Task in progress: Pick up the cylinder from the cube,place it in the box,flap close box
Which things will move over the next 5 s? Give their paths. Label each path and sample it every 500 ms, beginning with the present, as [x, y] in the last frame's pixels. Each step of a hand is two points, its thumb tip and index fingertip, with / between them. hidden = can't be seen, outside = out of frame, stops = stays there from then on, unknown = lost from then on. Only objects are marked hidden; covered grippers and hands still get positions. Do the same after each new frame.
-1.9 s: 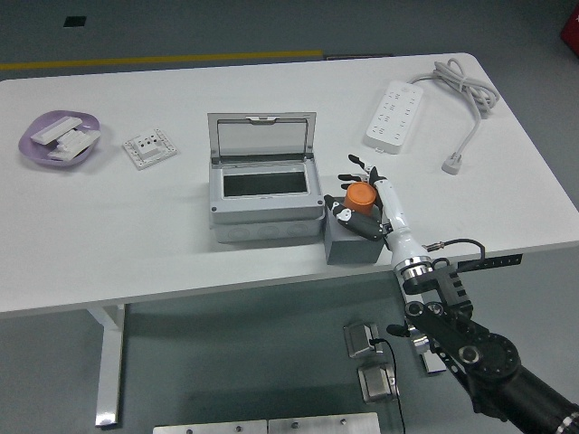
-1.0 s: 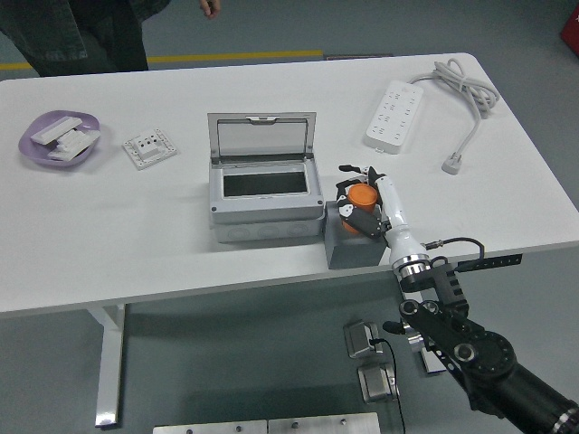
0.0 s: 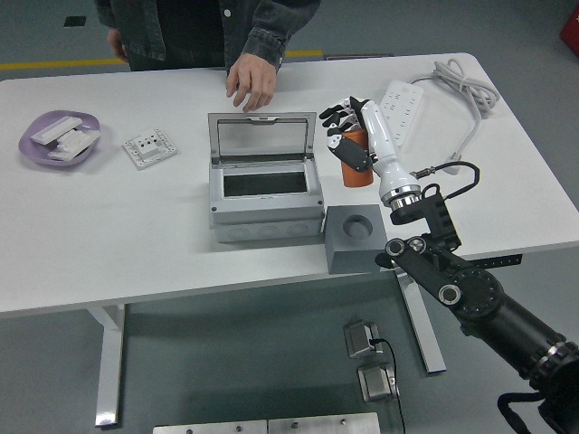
orange cylinder: [356, 158] [317, 145] [322, 158] [307, 163] [293, 167] [294, 168] [301, 173] [305, 178] [306, 175] [307, 176] [290, 181]
white and black robot hand: [333, 128]/[320, 117] [288, 120]/[273, 110] [295, 137]/[282, 137] [279, 149]/[265, 144] [265, 158]/[251, 153] [267, 161]/[253, 156] [274, 167]/[261, 163] [279, 170]/[266, 169] [279, 167]/[267, 165] [280, 168]/[269, 166] [273, 163]/[261, 146]
human hand on the right: [229, 95]/[235, 106] [242, 123]/[252, 133] [249, 127]/[258, 137] [249, 127]/[257, 143] [249, 125]/[256, 146] [249, 125]/[256, 146] [249, 125]/[257, 148] [252, 126]/[259, 150] [253, 127]/[261, 149] [353, 150]/[365, 170] [346, 154]/[355, 169]
human hand on the left: [121, 51]/[126, 62] [133, 46]/[139, 57] [129, 46]/[138, 57] [127, 48]/[136, 59] [127, 49]/[136, 59] [129, 48]/[137, 58] [129, 48]/[138, 58] [128, 49]/[137, 59] [128, 50]/[137, 61] [129, 43]/[138, 53] [133, 41]/[140, 51]

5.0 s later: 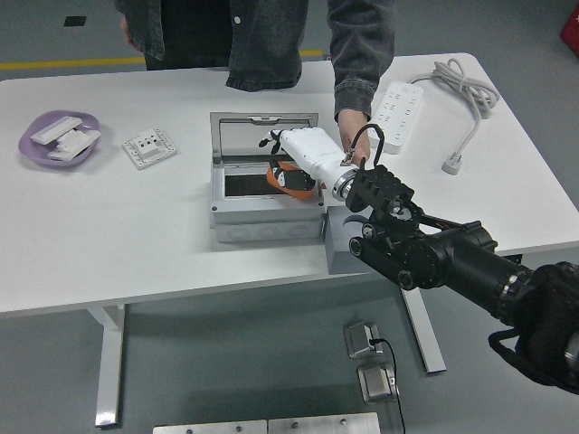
orange cylinder: [290, 181] [270, 184] [263, 185] [264, 186] [254, 191] hidden hidden hidden hidden hidden hidden
transparent box lid: [264, 137] [263, 137] [263, 137] [263, 137] [263, 137] [263, 137] [263, 138] [263, 146] [263, 158] [264, 162] [265, 176]
white and black robot hand: [273, 163]/[261, 146] [256, 175]/[253, 138] [223, 184]/[222, 141] [219, 152]/[219, 108] [222, 126]/[224, 82] [254, 115]/[261, 76] [265, 128]/[274, 91] [237, 154]/[240, 116] [229, 176]/[230, 136] [237, 184]/[237, 142] [255, 185]/[256, 144]
human hand on the right: [346, 154]/[355, 169] [347, 152]/[356, 168] [301, 113]/[313, 119] [289, 159]/[275, 154] [307, 156]/[295, 154] [296, 121]/[308, 134] [251, 130]/[261, 148] [252, 125]/[261, 144] [251, 125]/[259, 144] [238, 127]/[251, 142] [198, 123]/[220, 132]
human hand on the left: [133, 41]/[140, 51] [132, 42]/[140, 52] [132, 44]/[140, 55] outside outside [132, 44]/[139, 54] [129, 48]/[138, 58] [129, 47]/[138, 58] [123, 35]/[129, 46] [83, 12]/[86, 21] [11, 15]/[15, 20]

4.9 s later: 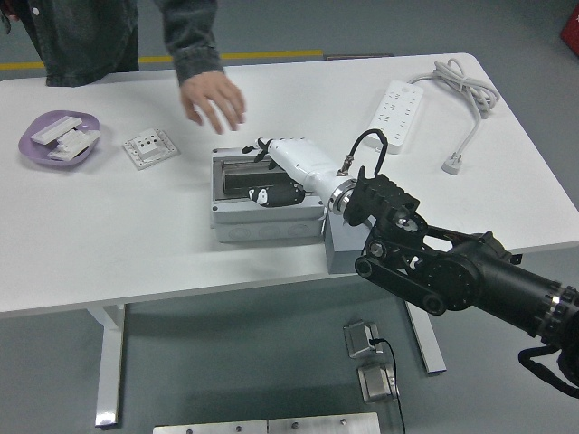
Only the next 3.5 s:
white and black robot hand: [242, 193]/[242, 151] [304, 154]/[312, 116] [427, 101]/[445, 71] [535, 97]/[552, 86] [561, 96]/[576, 84] [554, 97]/[566, 84] [542, 103]/[561, 84] [543, 105]/[557, 86]

